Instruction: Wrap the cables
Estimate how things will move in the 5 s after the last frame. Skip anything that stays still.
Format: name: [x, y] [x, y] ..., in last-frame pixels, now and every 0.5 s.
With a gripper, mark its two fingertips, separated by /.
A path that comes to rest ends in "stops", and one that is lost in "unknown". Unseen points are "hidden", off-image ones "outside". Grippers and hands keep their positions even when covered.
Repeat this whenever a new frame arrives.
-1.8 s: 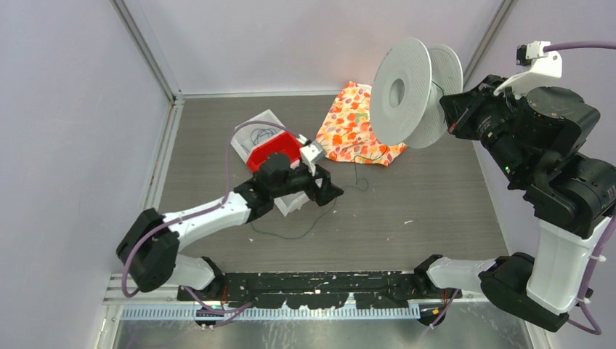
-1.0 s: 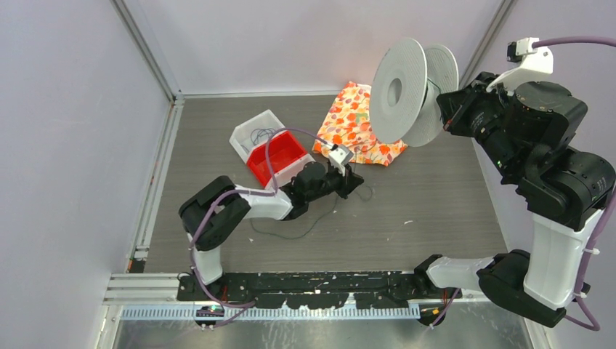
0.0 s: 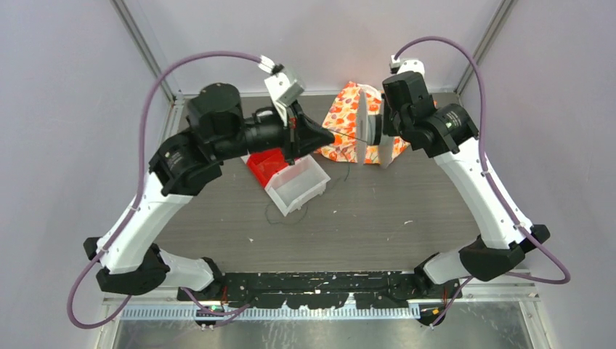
white cable spool: [374, 128] [352, 166] [364, 165] [384, 132] [392, 97] [391, 81] [392, 77] [396, 80] [387, 98] [376, 130] [366, 166]
thin dark green cable: [334, 173] [325, 168] [320, 172] [339, 191] [350, 183] [350, 165] [352, 163] [351, 176] [328, 187] [325, 166] [333, 133]
robot's left gripper: [335, 137]/[336, 138] [334, 89]/[334, 90] [324, 89]/[324, 90] [342, 114]/[346, 117] [320, 140]/[332, 145] [331, 162]/[344, 179] [342, 180]/[347, 187] [344, 188]/[344, 188] [316, 220]/[316, 220] [334, 110]/[335, 111] [333, 75]/[333, 75]
robot's right gripper: [392, 121]/[393, 121] [368, 160]/[368, 160] [387, 159]/[388, 159] [412, 132]/[413, 132] [426, 95]/[427, 95] [422, 84]/[423, 84] [421, 81]/[422, 81] [426, 77]/[427, 77] [410, 88]/[410, 88] [379, 140]/[380, 140] [377, 165]/[378, 165]

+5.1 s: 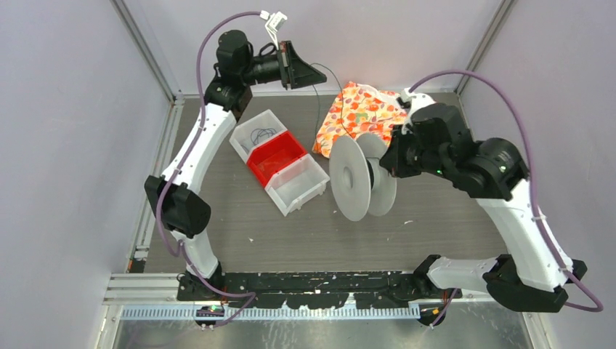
white cable spool: [363, 176] [390, 110] [372, 91] [358, 108] [353, 151] [362, 168] [378, 139] [381, 105] [373, 96] [369, 91] [364, 91]
thin dark green cable: [336, 123] [342, 136] [338, 143] [337, 146] [331, 149] [337, 156] [362, 135] [371, 115] [367, 106] [365, 102] [363, 102]
robot's left gripper: [327, 78]/[327, 78] [335, 137]/[336, 137] [344, 159]/[344, 159] [345, 151]/[346, 151] [340, 137]/[341, 138] [333, 129]/[333, 130] [334, 139]/[335, 140] [323, 150]/[330, 157] [313, 146]/[324, 159] [323, 143]/[334, 153] [339, 148]/[342, 151]
robot's right gripper: [384, 162]/[385, 162] [423, 99]/[424, 99] [392, 71]/[393, 71] [379, 97]/[380, 97] [370, 137]/[370, 137] [384, 160]/[385, 159] [407, 129]/[408, 129] [412, 101]/[413, 101] [404, 93]/[405, 93] [399, 89]/[400, 89] [396, 89]/[397, 89]

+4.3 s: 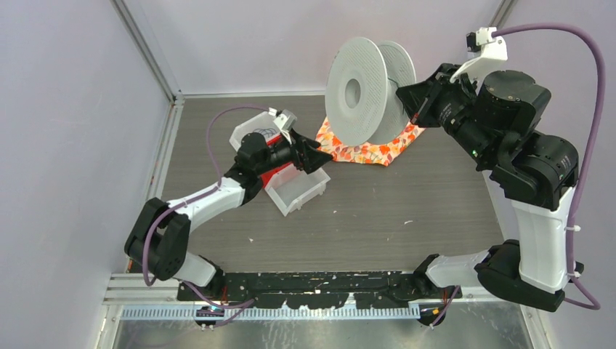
white cable spool: [371, 92] [366, 91] [362, 92] [368, 92] [377, 90] [365, 108] [358, 144] [352, 174] [347, 191] [358, 215] [366, 226]
thin dark green cable: [366, 102] [364, 102] [362, 103] [365, 106] [366, 117] [358, 128] [355, 150] [350, 171] [346, 184] [354, 206] [359, 217]
robot's left gripper: [320, 144]/[331, 154] [335, 148]/[340, 152] [338, 143]/[347, 151] [346, 146]/[346, 146] [349, 183]/[350, 183] [351, 180]/[351, 180] [350, 159]/[350, 160] [342, 173]/[343, 174] [330, 175]/[330, 176] [320, 168]/[321, 173] [311, 153]/[312, 155]
robot's right gripper: [402, 90]/[402, 90] [396, 89]/[397, 89] [394, 89]/[395, 89] [392, 92]/[393, 92] [402, 82]/[403, 82] [387, 96]/[388, 96] [372, 130]/[373, 130] [371, 159]/[372, 159] [360, 170]/[361, 169] [364, 183]/[365, 183] [378, 198]/[379, 198]

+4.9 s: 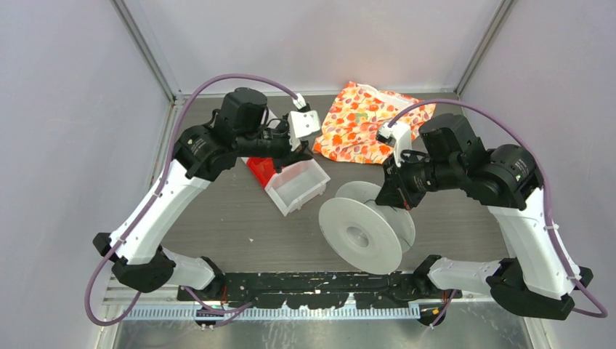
white cable spool: [367, 228] [360, 210] [359, 173] [344, 135] [329, 117] [327, 108] stops
thin dark green cable: [360, 218] [351, 209] [356, 180] [345, 144] [331, 125] [330, 118] stops
robot's left gripper: [312, 154]/[313, 156] [302, 143]/[304, 145] [287, 155]/[296, 163] [290, 158]/[301, 169] [292, 157]/[303, 170] [296, 161]/[306, 175] [301, 160]/[311, 174] [307, 161]/[316, 177] [314, 164]/[316, 168] stops
robot's right gripper: [379, 200]/[379, 199] [374, 188]/[374, 188] [383, 149]/[384, 149] [368, 116]/[369, 116] [353, 101]/[354, 101] [354, 94]/[354, 94] stops

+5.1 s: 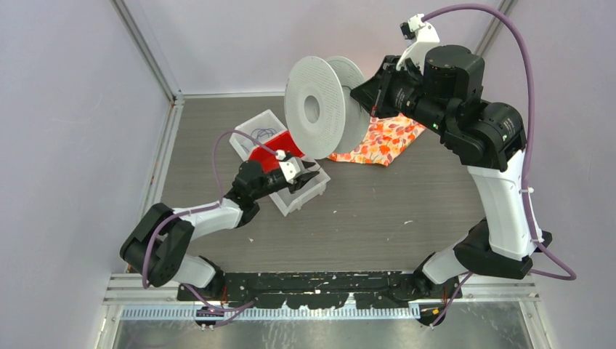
white cable spool: [327, 107] [339, 102] [345, 94] [338, 114] [341, 164] [347, 200] [345, 189] [349, 183] [354, 185] [355, 189] [354, 191]
thin dark green cable: [331, 119] [341, 114] [344, 111] [337, 124] [344, 159] [347, 188] [346, 182] [350, 179] [355, 183] [355, 189] [354, 190]
robot's left gripper: [315, 164]/[319, 171] [318, 167]/[318, 168] [326, 196]/[327, 196] [332, 170]/[332, 171] [333, 158]/[333, 159] [324, 162]/[325, 164] [313, 152]/[314, 153] [332, 138]/[332, 139] [342, 151]/[342, 151] [347, 154]/[348, 153] [346, 156]/[346, 156]
robot's right gripper: [355, 92]/[355, 92] [359, 91]/[360, 91] [369, 80]/[370, 80] [357, 101]/[358, 101] [352, 143]/[353, 142] [358, 182]/[359, 182] [367, 163]/[367, 162] [370, 165]/[370, 165] [375, 176]/[376, 176] [380, 185]/[380, 185] [376, 189]/[376, 189]

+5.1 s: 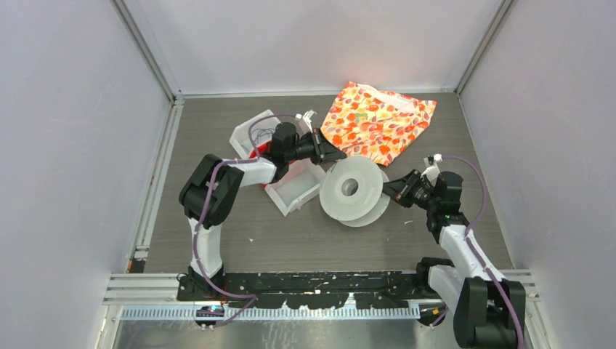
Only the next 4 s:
white cable spool: [354, 191] [357, 187] [359, 189] [362, 191] [363, 198] [354, 205] [355, 210] stops
thin dark green cable: [354, 191] [357, 187] [359, 189] [362, 192] [363, 199] [354, 206] [355, 211] stops
robot's left gripper: [346, 155]/[346, 155] [353, 150]/[353, 150] [351, 158]/[351, 158] [353, 166]/[354, 166] [354, 167]/[355, 167] [353, 172]/[353, 172] [343, 182]/[345, 181] [334, 162]/[338, 163] [310, 124]/[316, 126]
robot's right gripper: [379, 186]/[379, 186] [382, 182]/[382, 182] [382, 188]/[382, 188] [384, 186]/[385, 189] [388, 188]/[395, 196] [399, 185]/[409, 197] [400, 186]/[412, 200] [412, 171]/[427, 185] [445, 138]/[475, 157]

